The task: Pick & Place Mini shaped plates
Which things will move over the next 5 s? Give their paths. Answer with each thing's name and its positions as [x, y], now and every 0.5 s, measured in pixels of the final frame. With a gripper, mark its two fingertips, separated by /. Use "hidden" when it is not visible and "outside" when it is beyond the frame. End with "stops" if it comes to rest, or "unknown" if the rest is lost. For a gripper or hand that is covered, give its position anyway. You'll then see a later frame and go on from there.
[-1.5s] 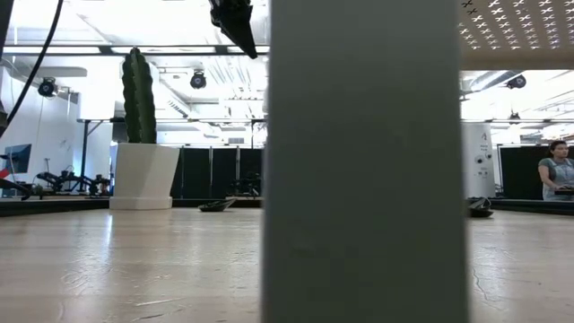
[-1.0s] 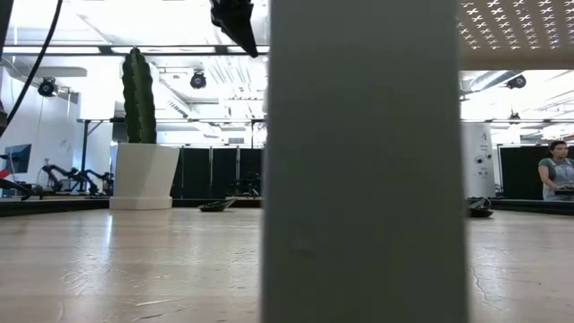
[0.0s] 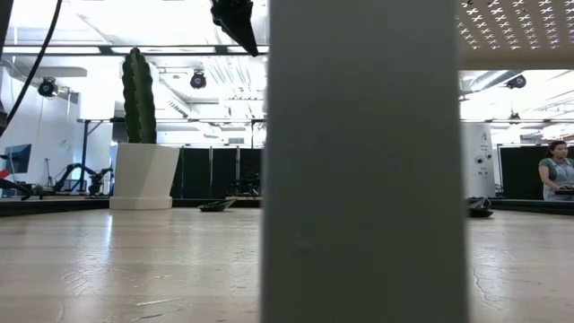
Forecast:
left gripper: [254, 57]/[257, 55] [254, 57]/[257, 55] [254, 57]/[257, 55] [254, 57]/[257, 55] [254, 57]/[257, 55] [257, 55]/[260, 53] [271, 49]/[275, 48] [284, 46]/[288, 45] [288, 55]/[292, 53] [292, 64]/[296, 62] [294, 58]/[297, 56]
right gripper: outside outside outside outside outside outside [546, 66]/[551, 70] [528, 91]/[534, 99] [501, 90]/[510, 98] [483, 107]/[492, 112] [472, 136]/[482, 140]

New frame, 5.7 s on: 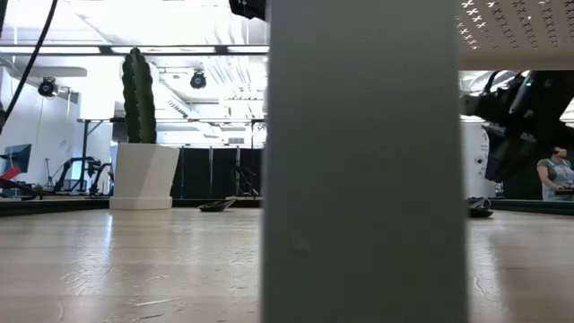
small black plate: [477, 214] [477, 214] [477, 214] [477, 214] [476, 214] [471, 207] [465, 175] [468, 119] hidden hidden hidden
right gripper: [486, 178]/[498, 182] [485, 188]/[499, 192] [479, 200]/[491, 205] [474, 211]/[485, 216] [475, 212]/[482, 216] [473, 205]/[478, 209] [471, 174]/[476, 178] [477, 117]/[483, 120] [478, 54]/[484, 57] outside outside

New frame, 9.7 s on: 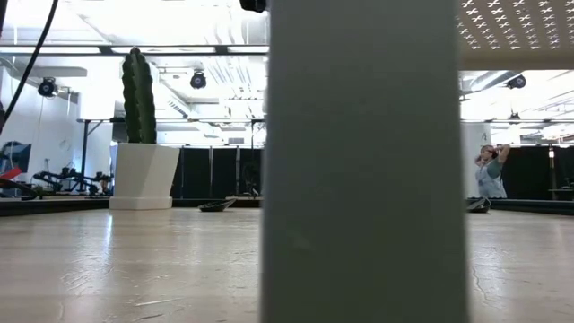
left gripper: [305, 32]/[309, 30] [304, 33]/[308, 31] [304, 33]/[308, 31] [301, 34]/[304, 32] [285, 35]/[289, 33] [286, 35]/[290, 33] [286, 35]/[290, 33] [262, 39]/[267, 37] [238, 58]/[244, 55] [233, 109]/[238, 105] [248, 114]/[251, 110]

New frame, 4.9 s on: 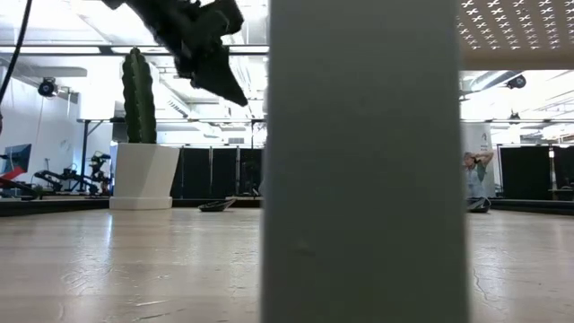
left gripper: [243, 106]/[248, 103] [266, 145]/[264, 140] [284, 177]/[276, 170] [295, 197]/[282, 191] [303, 214]/[287, 208] [299, 214]/[290, 210] [298, 211]/[292, 208] [317, 144]/[312, 141] [341, 76]/[335, 74] outside outside

